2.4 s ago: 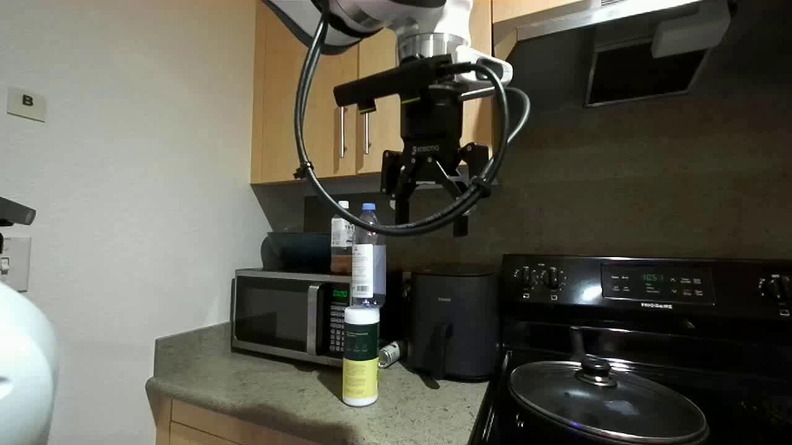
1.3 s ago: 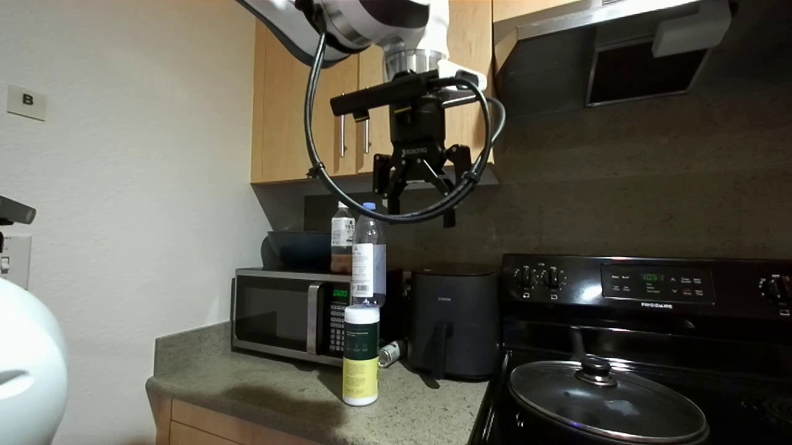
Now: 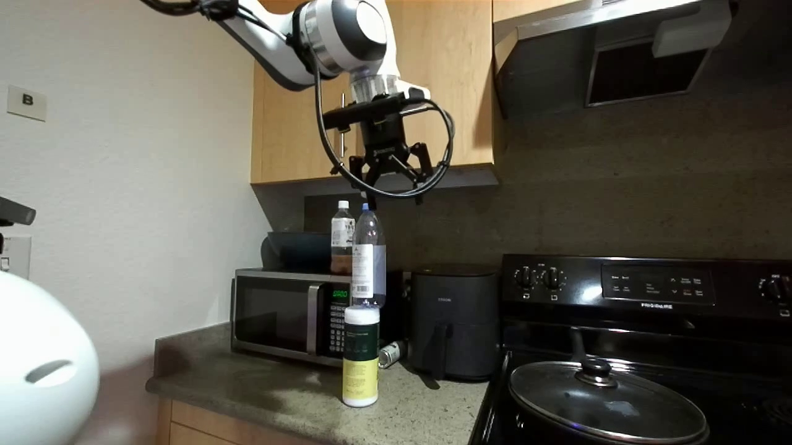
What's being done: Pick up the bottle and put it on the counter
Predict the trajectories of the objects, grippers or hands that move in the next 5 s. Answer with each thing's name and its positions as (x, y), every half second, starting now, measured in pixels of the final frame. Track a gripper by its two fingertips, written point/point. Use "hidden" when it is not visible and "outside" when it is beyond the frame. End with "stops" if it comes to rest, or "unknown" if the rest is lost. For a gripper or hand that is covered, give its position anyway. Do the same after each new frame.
gripper: (420, 205)/(377, 211) (389, 191)/(351, 201) (390, 190)/(353, 200) (384, 194)/(349, 204) (385, 198)/(351, 207) (387, 199)/(355, 208) (388, 202)/(357, 209) (380, 207)/(350, 211) (382, 213)/(353, 216) (384, 217)/(356, 219) (383, 218)/(359, 220)

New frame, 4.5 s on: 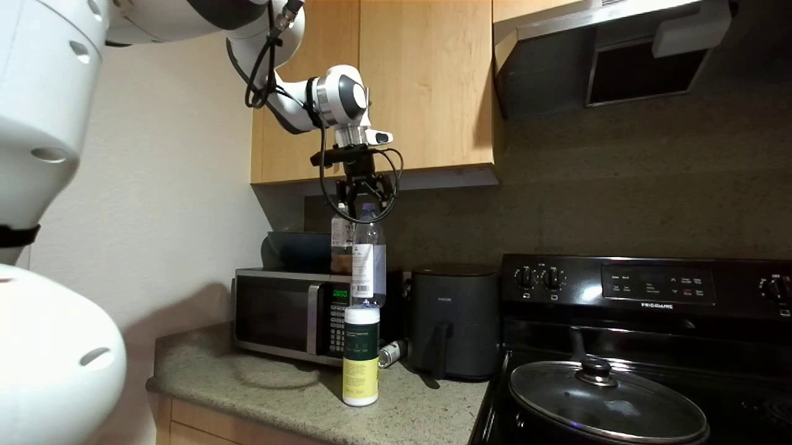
clear plastic bottle with blue cap: (369, 260) (369, 260) (369, 260) (376, 259) (389, 266) (400, 286) (408, 306) (414, 320) (418, 331) (421, 345) (423, 360)
gripper: (384, 217)/(356, 219) (383, 218)/(358, 220) (377, 222)/(364, 222) (384, 218)/(372, 219) (396, 219)/(384, 220) (409, 240)/(397, 240) (415, 261)/(404, 260) (419, 275)/(408, 273) (425, 285)/(414, 283) (427, 299)/(415, 296) (428, 312)/(417, 309)

